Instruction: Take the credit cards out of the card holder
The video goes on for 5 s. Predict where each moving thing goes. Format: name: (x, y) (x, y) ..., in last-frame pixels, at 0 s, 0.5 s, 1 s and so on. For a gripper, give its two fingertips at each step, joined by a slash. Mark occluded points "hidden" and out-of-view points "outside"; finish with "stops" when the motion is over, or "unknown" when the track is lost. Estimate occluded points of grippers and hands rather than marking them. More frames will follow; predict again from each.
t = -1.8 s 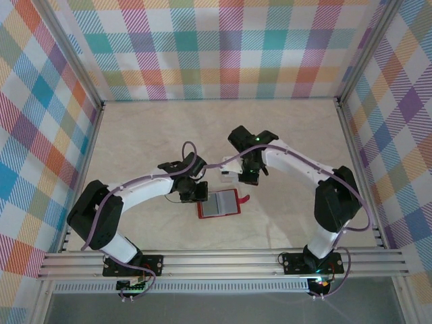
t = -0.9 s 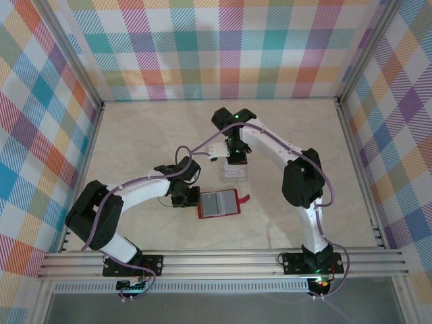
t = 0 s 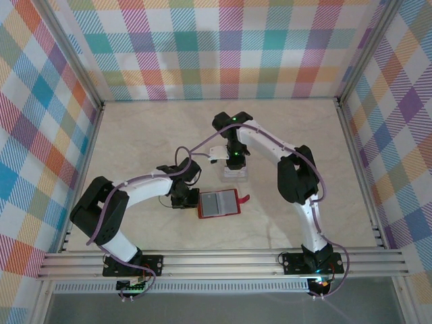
black credit card: (210, 205) (210, 205) (210, 205) (210, 204) (210, 204) (211, 204) (211, 204) (211, 204) (215, 204) (218, 204) (219, 204)
robot's left gripper: (192, 206)/(193, 206) (193, 204)/(194, 204) (194, 203)/(196, 203) (198, 199)/(199, 199) (199, 199)/(200, 199) (200, 203)/(200, 203) (199, 204)/(199, 204) (199, 203)/(200, 203) (200, 202)/(200, 202) (200, 201)/(201, 200) (203, 197)/(203, 197)
robot's right gripper: (235, 168)/(235, 165) (236, 163)/(236, 158) (232, 165)/(237, 159) (227, 188)/(231, 188) (213, 197)/(217, 198) (205, 200)/(207, 201) (206, 204)/(209, 205) (214, 205)/(219, 206) (221, 205)/(230, 205) (229, 204)/(239, 204) (236, 199)/(246, 198)

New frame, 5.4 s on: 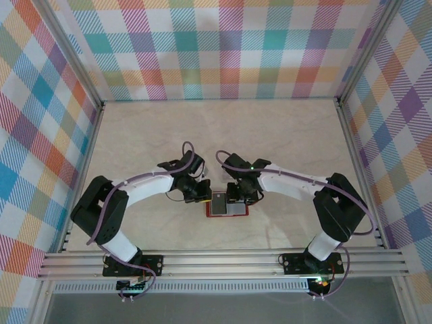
robot's left gripper: (210, 199)/(210, 199) (213, 202)/(213, 202) (212, 202)/(212, 202) (210, 202)/(211, 202) (203, 205)/(203, 205) (207, 201)/(207, 201) stops
robot's right gripper: (231, 201)/(240, 201) (222, 201)/(227, 202) (222, 204)/(226, 205) (225, 204)/(229, 205) (220, 197)/(224, 198) (219, 201)/(223, 201) (219, 201)/(224, 202) (219, 203)/(223, 203) (218, 202)/(222, 203) (218, 200)/(220, 201) (220, 199)/(221, 200)

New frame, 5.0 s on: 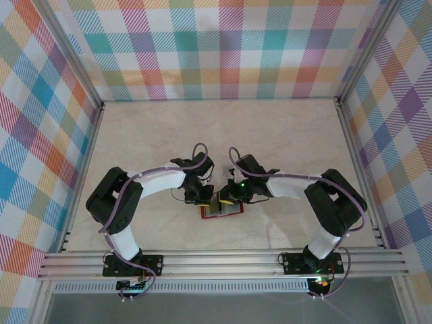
black credit card: (216, 202) (222, 202) (228, 200) (235, 195) (241, 191) (241, 178) (237, 163) (235, 157) (236, 161) stops
robot's left gripper: (207, 204)/(207, 204) (205, 203)/(205, 203) (202, 202)/(202, 202) (200, 198)/(201, 198) (194, 197)/(196, 197) (191, 196)/(194, 196) stops
robot's right gripper: (220, 199)/(221, 200) (226, 197)/(227, 197) (232, 198)/(233, 198) (238, 188)/(239, 188) (242, 189)/(243, 188) (244, 177)/(244, 177) (238, 158)/(238, 157) (235, 153)/(235, 153) (235, 159)/(235, 159) (234, 163)/(234, 160) (234, 156)/(234, 151)

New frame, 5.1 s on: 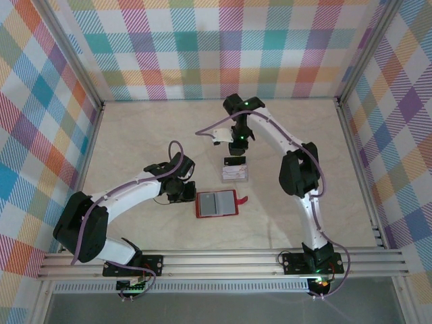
robot's left gripper: (190, 198)/(192, 197) (190, 197)/(192, 197) (190, 197)/(192, 197) (192, 198)/(194, 198) (193, 201)/(194, 201) (195, 202)/(196, 202) (196, 205)/(196, 205) stops
robot's right gripper: (234, 154)/(234, 148) (235, 155)/(235, 149) (233, 155)/(233, 149) (230, 145)/(233, 139) (221, 170)/(224, 169) (207, 181)/(208, 182) (208, 192)/(209, 192) (205, 201)/(207, 201) (202, 204)/(204, 204) (206, 203)/(211, 204) (212, 202)/(219, 202)

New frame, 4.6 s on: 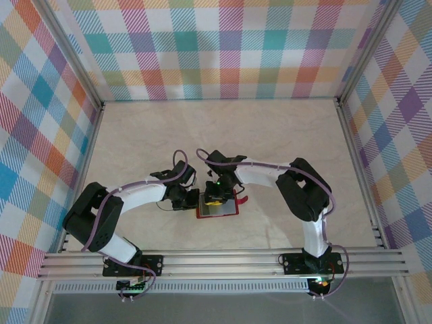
robot's right gripper: (208, 203)/(212, 204) (213, 202)/(220, 202) (217, 202)/(226, 201) (215, 199)/(218, 199) (227, 199)/(233, 198) (230, 195)/(237, 195) (210, 197)/(216, 197) (208, 200)/(213, 201) stops

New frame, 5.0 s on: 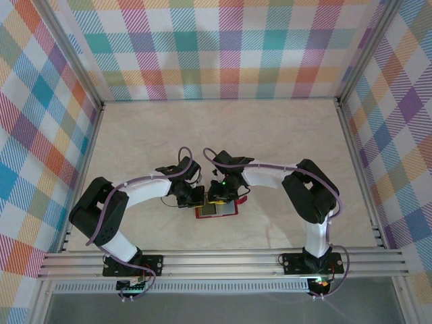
dark grey credit card: (208, 205) (209, 205) (209, 205) (209, 205) (211, 204) (214, 204) stops
robot's left gripper: (202, 204)/(202, 204) (201, 205)/(201, 205) (200, 205)/(200, 205) (200, 205)/(200, 205) (200, 205)/(200, 205) (200, 205)/(200, 205) (204, 204)/(204, 204) (204, 205)/(204, 205) (203, 205)/(204, 205) (209, 199)/(209, 199) (211, 203)/(211, 203)
robot's right gripper: (211, 201)/(216, 202) (215, 202)/(219, 202) (211, 200)/(215, 201) (211, 201)/(216, 202) (213, 202)/(217, 202) (216, 201)/(221, 202) (215, 201)/(221, 202) (215, 200)/(222, 201) stops

